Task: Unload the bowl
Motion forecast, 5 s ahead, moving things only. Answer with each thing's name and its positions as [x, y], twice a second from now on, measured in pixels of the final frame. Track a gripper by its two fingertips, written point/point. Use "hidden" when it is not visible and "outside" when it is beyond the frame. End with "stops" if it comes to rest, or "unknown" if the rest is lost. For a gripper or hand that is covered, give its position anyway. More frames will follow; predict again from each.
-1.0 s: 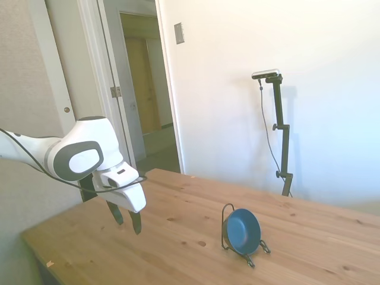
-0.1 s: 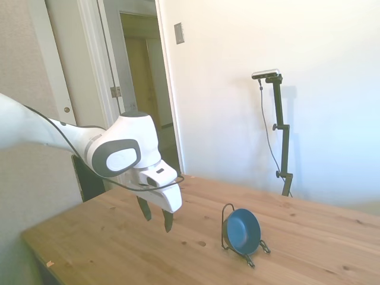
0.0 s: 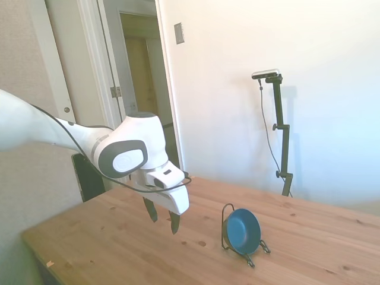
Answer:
blue bowl: [242, 232] [242, 232] [242, 232] [242, 232] [242, 232] [242, 232] [242, 233] [242, 234] [240, 234] [225, 231] [190, 230]
gripper: [174, 231]/[156, 220] [200, 228]/[179, 217] [224, 227]/[201, 214] [236, 229]/[212, 218] [231, 230]/[206, 219] [230, 231]/[205, 221] [227, 231]/[209, 223] [224, 230]/[216, 226] [221, 226]/[221, 226] [210, 221]/[209, 221] [154, 213]/[154, 213]

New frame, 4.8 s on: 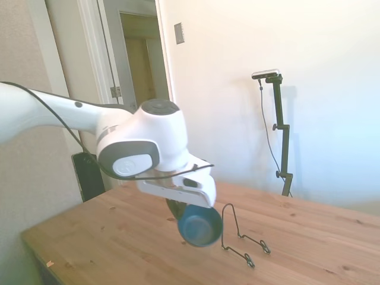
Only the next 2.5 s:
blue bowl: [200, 225] [174, 237] [154, 247] [158, 251] stops
gripper: [180, 218]/[180, 218] [137, 228]/[137, 228] [136, 242]/[136, 242] [141, 244]/[141, 244] [148, 247]/[138, 246] [153, 246]/[135, 243]

